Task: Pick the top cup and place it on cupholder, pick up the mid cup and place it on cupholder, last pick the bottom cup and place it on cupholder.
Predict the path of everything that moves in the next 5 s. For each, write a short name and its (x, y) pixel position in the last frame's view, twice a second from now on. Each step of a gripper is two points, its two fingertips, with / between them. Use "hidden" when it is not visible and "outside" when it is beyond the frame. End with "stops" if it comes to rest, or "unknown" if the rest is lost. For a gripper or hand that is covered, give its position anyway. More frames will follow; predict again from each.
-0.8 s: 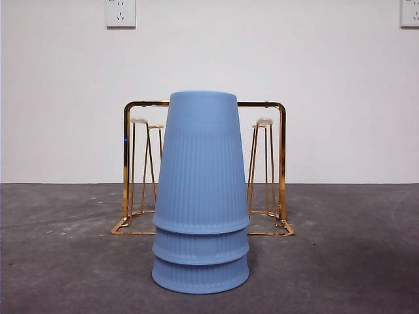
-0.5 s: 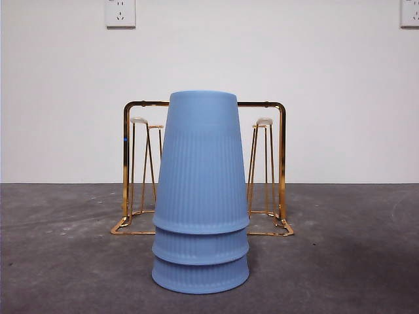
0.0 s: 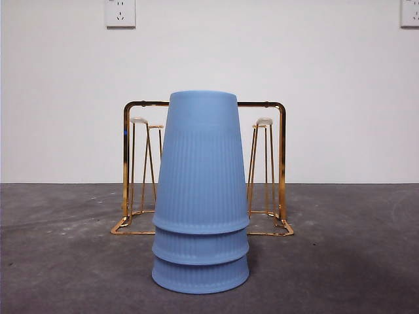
blue ribbed cup: (202, 164) (202, 164) (202, 164) (202, 164) (202, 164) (202, 164) (202, 164) (200, 163) (197, 108) (233, 64) (267, 53)
blue ribbed cup: (201, 194) (201, 194) (201, 194) (201, 194) (201, 194) (201, 194) (201, 194) (198, 193) (192, 197) (190, 198) (189, 199)
blue ribbed cup: (201, 222) (201, 222) (201, 222) (201, 222) (201, 222) (201, 222) (201, 222) (197, 222) (191, 227) stops
black gripper: outside outside outside outside (254, 0)/(297, 7) (208, 26)/(254, 54) (170, 83)/(228, 110) (171, 108)/(222, 120) (171, 54)/(221, 70) outside outside

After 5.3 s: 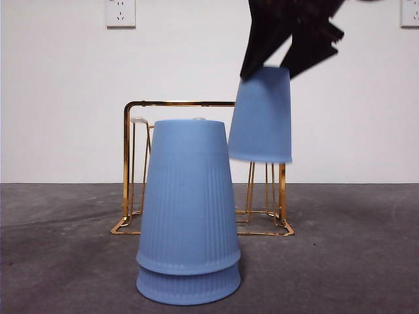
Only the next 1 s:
blue ribbed cup: (262, 116) (257, 162) (262, 161)
black gripper: (244, 79)/(278, 82) (235, 125)/(271, 126) (246, 66)/(285, 78)

